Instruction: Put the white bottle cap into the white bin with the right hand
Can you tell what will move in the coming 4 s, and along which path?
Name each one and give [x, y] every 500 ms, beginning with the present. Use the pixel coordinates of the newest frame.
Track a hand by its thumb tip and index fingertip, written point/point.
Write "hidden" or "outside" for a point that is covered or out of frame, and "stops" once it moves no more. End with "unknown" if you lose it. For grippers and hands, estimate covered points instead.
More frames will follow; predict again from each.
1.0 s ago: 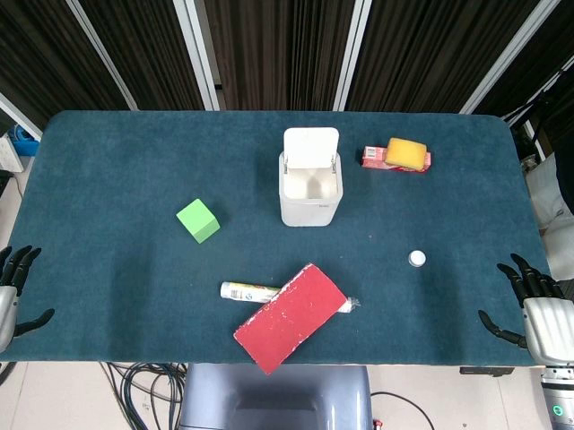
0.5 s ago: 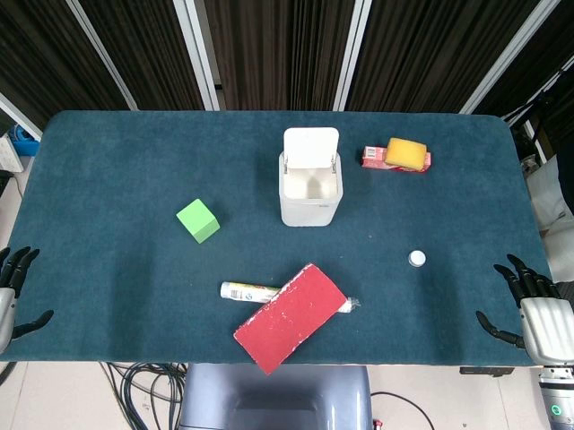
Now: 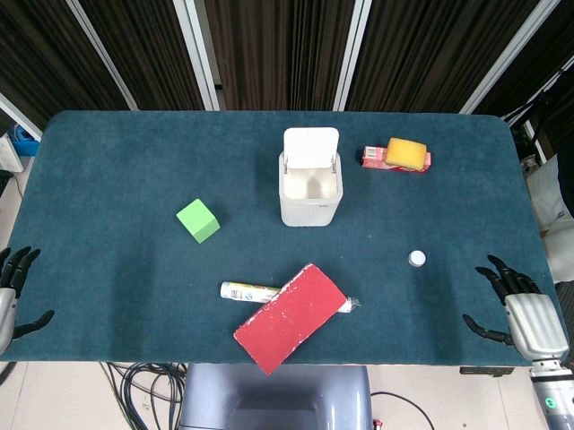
white bottle cap: [417, 259] [417, 259] [417, 259] [417, 259] [415, 252] [408, 214] [355, 180] [320, 170] hidden
right robot hand: [464, 315]/[476, 268] [426, 283]/[431, 247] [411, 267]/[415, 241] [411, 267]/[418, 247] [409, 260]/[419, 243] [401, 222]/[415, 206] [347, 190]/[360, 172] [315, 180]/[326, 162] [313, 180]/[323, 151]

